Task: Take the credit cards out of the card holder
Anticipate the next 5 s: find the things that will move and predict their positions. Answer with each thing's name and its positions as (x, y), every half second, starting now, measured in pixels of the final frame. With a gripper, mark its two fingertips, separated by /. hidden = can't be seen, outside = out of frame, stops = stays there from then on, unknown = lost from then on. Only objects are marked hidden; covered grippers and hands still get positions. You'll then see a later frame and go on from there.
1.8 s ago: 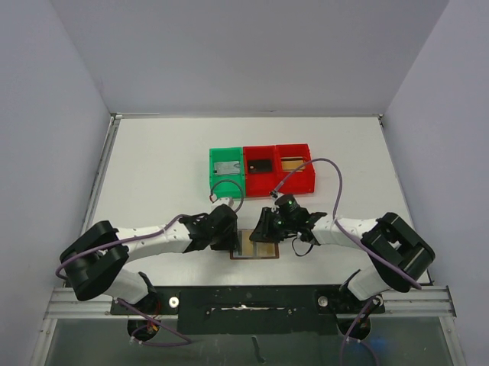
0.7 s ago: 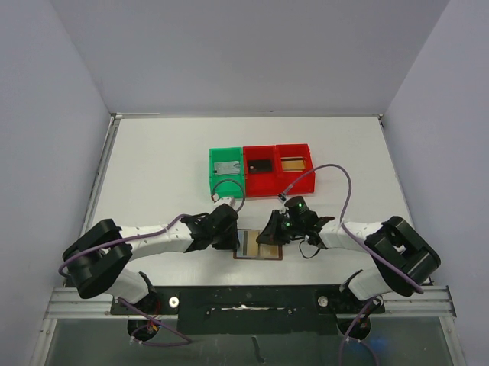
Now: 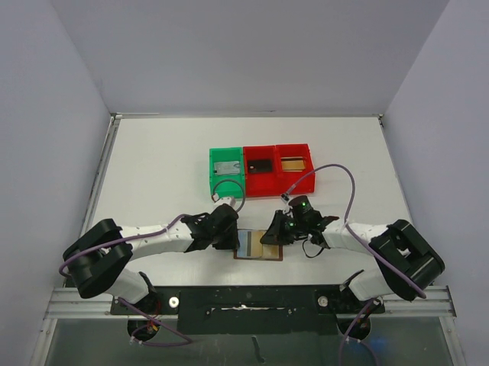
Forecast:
gold card with black stripe: (256, 244) (257, 244) (257, 244) (258, 244) (258, 244) (262, 244) (260, 244) (260, 244) (264, 245) stops
robot's left gripper: (236, 245)/(239, 245) (235, 243)/(247, 243) (240, 242)/(247, 243) (241, 242)/(246, 243) (241, 242)/(245, 243) (241, 242)/(246, 243) (241, 242)/(246, 243) (242, 242)/(246, 243) (239, 243)/(246, 243) (254, 239)/(260, 239) (256, 247)/(257, 247)

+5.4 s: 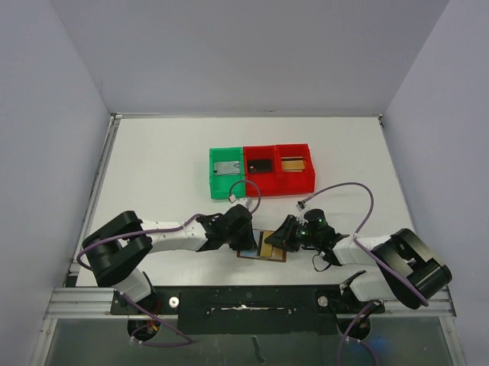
gold card with black stripe: (267, 245) (272, 243) (286, 234) (309, 214) (321, 192) hidden hidden (292, 164) (292, 164) (293, 164) hidden
robot's left gripper: (256, 247)/(256, 247) (255, 247)/(256, 247) (260, 241)/(263, 242) (261, 249)/(263, 249) (254, 240)/(261, 240) (200, 209)/(216, 205) (176, 207)/(193, 204) (174, 206)/(193, 204) (171, 205)/(190, 202) stops
robot's right gripper: (265, 241)/(266, 242) (272, 239)/(272, 239) (287, 230)/(287, 230) (307, 210)/(307, 210) (329, 187)/(329, 187) (313, 172)/(313, 172) (307, 167)/(307, 167) (300, 159)/(300, 159) (296, 159)/(296, 159) (292, 158)/(292, 158) (291, 160)/(291, 159)

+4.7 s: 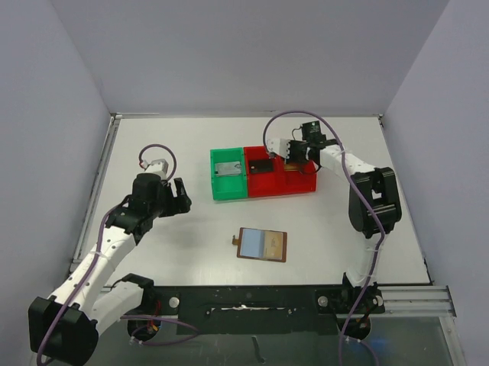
robot's left gripper: (171, 204)/(190, 201) (171, 204)/(190, 201) (172, 205)/(191, 202) (172, 204)/(191, 202) (173, 203)/(192, 200) (180, 205)/(198, 202) (205, 209)/(218, 205) (232, 220)/(246, 220) (236, 218)/(250, 217) (236, 221)/(249, 220) (243, 224)/(255, 223)
robot's right gripper: (292, 154)/(292, 154) (291, 162)/(291, 159) (292, 166)/(292, 158) (293, 140)/(300, 129) (298, 160)/(321, 154) (295, 201)/(312, 205) (285, 220)/(293, 230) (285, 215)/(297, 224) (274, 225)/(288, 235) (266, 233)/(281, 240) (268, 243)/(281, 250)

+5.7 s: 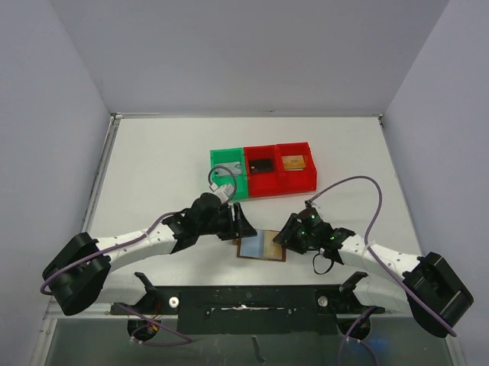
brown card holder: (262, 245) (261, 245) (258, 245) (258, 245) (258, 245) (257, 245) (256, 245) (255, 246) (252, 246) stops
gold card: (273, 246) (271, 245) (269, 245) (268, 245) (268, 245) (268, 245) (267, 245) (265, 245) (264, 246) stops
robot's left gripper: (248, 234)/(256, 233) (253, 240)/(259, 239) (257, 242)/(262, 240) (261, 242)/(263, 241) (262, 242)/(262, 242) (261, 243)/(261, 243) (259, 243)/(259, 243) (258, 244)/(261, 243) (257, 244)/(260, 243) stops
robot's right gripper: (274, 240)/(281, 244) (275, 241)/(279, 243) (273, 241)/(277, 243) (273, 241)/(276, 243) (273, 241)/(276, 242) (274, 241)/(278, 243) (272, 242)/(274, 243) (271, 242)/(272, 243) (270, 242)/(271, 242) (268, 244)/(269, 244) (266, 245)/(267, 245)

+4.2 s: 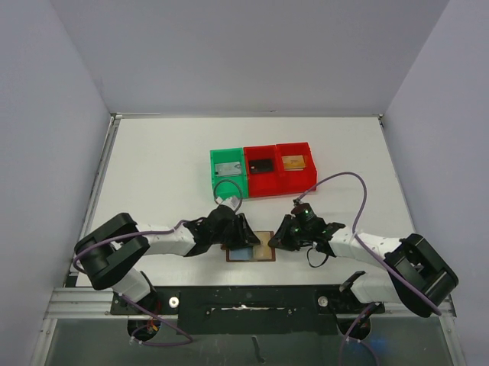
gold card: (262, 246) (261, 246) (260, 247) (258, 247) (253, 247) stops
robot's left gripper: (253, 244)/(259, 242) (253, 245)/(259, 243) (252, 245)/(254, 245) (250, 246)/(250, 246) (245, 247)/(245, 247) stops
robot's right gripper: (269, 244)/(270, 244) (267, 244)/(268, 244) (266, 244)/(266, 244) (264, 244)/(266, 244) (264, 244)/(266, 244) (275, 216)/(282, 219) (288, 174)/(302, 178) (272, 173)/(288, 175) (267, 182)/(282, 183) (268, 185)/(284, 185) (253, 233)/(262, 233)

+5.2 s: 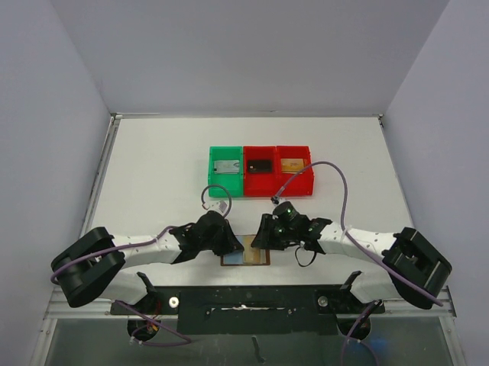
gold card: (251, 249) (249, 249) (246, 249) (244, 250) (241, 250) (237, 250) (233, 250) (234, 245) (239, 237) (244, 230) (251, 226)
robot's left gripper: (244, 249)/(244, 249) (242, 249)/(242, 249) (239, 248)/(239, 248) (235, 251)/(241, 249) (236, 252)/(241, 248) (237, 253)/(239, 251) (235, 252)/(235, 252) (224, 248)/(224, 248) (231, 235)/(231, 235) (241, 229)/(241, 229) (247, 225)/(247, 225)
robot's right gripper: (252, 244)/(258, 246) (249, 244)/(254, 246) (249, 244)/(254, 245) (247, 244)/(250, 245) (246, 245)/(248, 245) (245, 245)/(247, 246) (245, 246)/(247, 246) (246, 242)/(253, 244) (268, 222)/(279, 226) (267, 224)/(276, 227) (261, 221)/(265, 220)

